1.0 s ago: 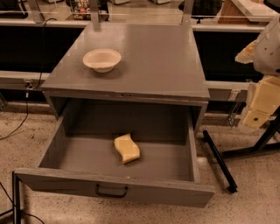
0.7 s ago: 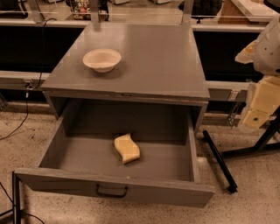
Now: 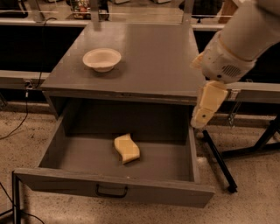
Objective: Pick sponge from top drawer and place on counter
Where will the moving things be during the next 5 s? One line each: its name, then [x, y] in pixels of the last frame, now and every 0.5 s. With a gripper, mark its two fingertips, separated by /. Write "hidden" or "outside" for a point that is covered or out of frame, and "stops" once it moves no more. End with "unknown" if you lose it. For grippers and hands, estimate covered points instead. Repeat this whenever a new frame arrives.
yellow sponge: [127, 149] [127, 149] [127, 149] [127, 149] [127, 149] [127, 149] [127, 149] [127, 147] [127, 146] [124, 145] [116, 145]
robot gripper with yellow fingers: [195, 126]/[192, 65] [179, 128]/[179, 71] [163, 131]/[165, 77] [149, 138]/[154, 87] [138, 154]/[145, 107] [129, 165]/[137, 121] [126, 165]/[131, 123] [125, 161]/[130, 128] [124, 157]/[128, 132] [122, 157]/[124, 133] [118, 158]/[115, 132]

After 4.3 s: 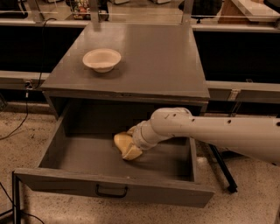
yellow sponge: [126, 145] [119, 145] [112, 145] [104, 135] [95, 108] [118, 90] [140, 71] [144, 72] [157, 72] [168, 67] [175, 66]
robot gripper with yellow fingers: [123, 157]/[127, 133] [119, 158]/[118, 132] [115, 159]/[110, 131] [111, 150]/[100, 122] [108, 122]/[89, 95] [127, 103]/[114, 78] [146, 84]/[140, 60] [149, 84]/[145, 61] [160, 85]/[158, 63] [167, 79]/[171, 59] [171, 77]/[179, 59]

